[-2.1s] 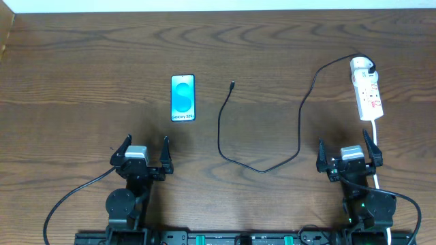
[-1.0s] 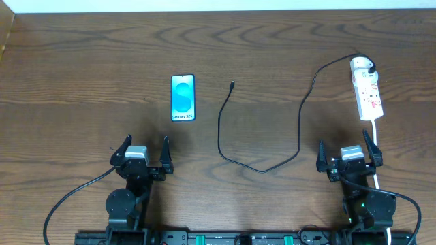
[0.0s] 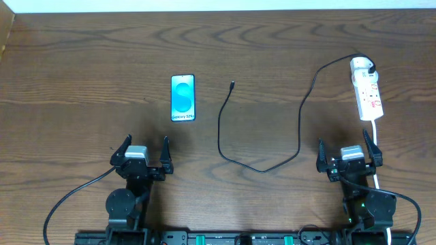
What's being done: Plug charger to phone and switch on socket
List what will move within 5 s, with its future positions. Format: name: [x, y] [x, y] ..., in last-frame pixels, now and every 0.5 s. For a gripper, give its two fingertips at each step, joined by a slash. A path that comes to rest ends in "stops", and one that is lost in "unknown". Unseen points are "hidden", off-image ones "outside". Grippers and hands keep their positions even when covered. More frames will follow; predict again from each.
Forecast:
robot's left gripper: [132, 137]/[166, 139] [132, 136]/[166, 138] [127, 120]/[163, 123] [130, 82]/[166, 85] [145, 78]/[177, 82] [145, 64]/[178, 66] [144, 55]/[177, 56] [143, 58]/[176, 58] [145, 65]/[176, 64] [156, 76]/[185, 76] [159, 86]/[187, 85]

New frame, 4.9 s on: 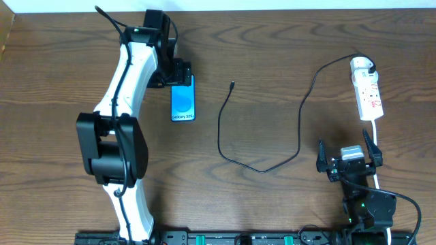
blue-screen smartphone: [183, 97] [183, 97] [183, 97] [183, 97] [183, 97] [183, 97] [183, 98] [183, 99] [184, 94] [195, 94] [208, 94]
robot's left gripper: [158, 84]/[187, 83] [162, 88]/[190, 87] [166, 91]/[193, 91] [167, 94]/[194, 93] [169, 97]/[196, 96] [170, 99]/[196, 98] [173, 99]/[194, 98] [173, 99]/[194, 98] [173, 93]/[194, 92] [188, 93]/[209, 89] [201, 95]/[220, 87]

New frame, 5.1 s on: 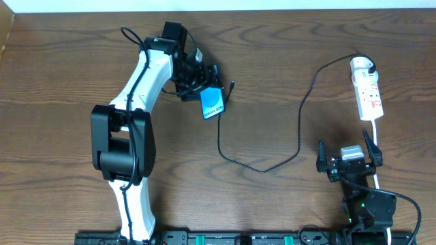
blue-screen smartphone: [210, 95] [213, 94] [217, 93] [220, 93] [223, 91] [225, 90] [227, 89] [229, 89] [230, 88] stops
robot's left gripper: [203, 95]/[221, 87] [209, 97]/[225, 84] [211, 98]/[227, 82] [218, 98]/[232, 81] [221, 98]/[234, 79] [222, 99]/[234, 78] [225, 99]/[235, 77] [226, 99]/[235, 76] [227, 99]/[235, 76] [229, 99]/[236, 75] [231, 98]/[238, 74]

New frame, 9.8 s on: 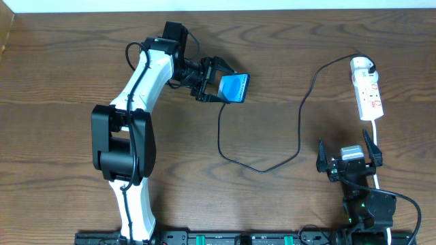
blue-screen smartphone: [232, 88] [232, 88] [232, 88] [232, 88] [232, 88] [232, 88] [232, 88] [232, 88] [230, 88] [225, 90] [210, 93]
robot's left gripper: [229, 99]/[236, 75] [229, 99]/[236, 75] [229, 99]/[236, 75] [229, 99]/[236, 75] [229, 99]/[236, 75] [229, 99]/[236, 75] [229, 99]/[236, 75] [229, 99]/[236, 75] [229, 99]/[236, 75] [223, 100]/[230, 77] [205, 103]/[214, 83]
robot's right gripper: [321, 139]/[361, 131] [321, 139]/[361, 131] [321, 139]/[361, 131] [321, 139]/[361, 131] [321, 139]/[361, 131] [321, 139]/[361, 131] [321, 139]/[361, 131] [321, 139]/[361, 131] [319, 139]/[359, 131] [311, 135]/[348, 124] [294, 113]/[319, 98]

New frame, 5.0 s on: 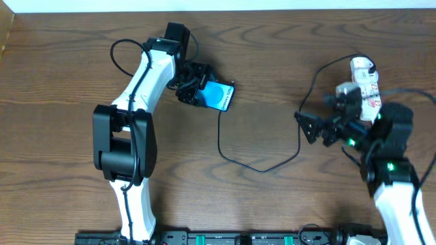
blue-screen smartphone: [210, 93] [208, 95] [208, 95] [213, 97] [219, 99] [221, 99] [225, 100] [228, 102] [229, 103] [232, 105] [238, 100]
robot's left gripper: [205, 103]/[214, 83] [201, 103]/[210, 83] [201, 104]/[211, 84] [207, 105]/[217, 85] [212, 107]/[223, 87] [214, 107]/[225, 87] [220, 108]/[230, 88] [224, 110]/[235, 89] [225, 110]/[235, 89] [226, 108]/[235, 91] [229, 104]/[238, 87]
robot's right gripper: [294, 113]/[319, 98] [287, 101]/[302, 88] [270, 93]/[286, 93] [252, 93]/[268, 97] [250, 94]/[267, 97] [248, 95]/[265, 98] [240, 100]/[251, 101] [237, 100]/[244, 101] [235, 101]/[241, 101] [239, 101]/[239, 101] [244, 95]/[244, 95]

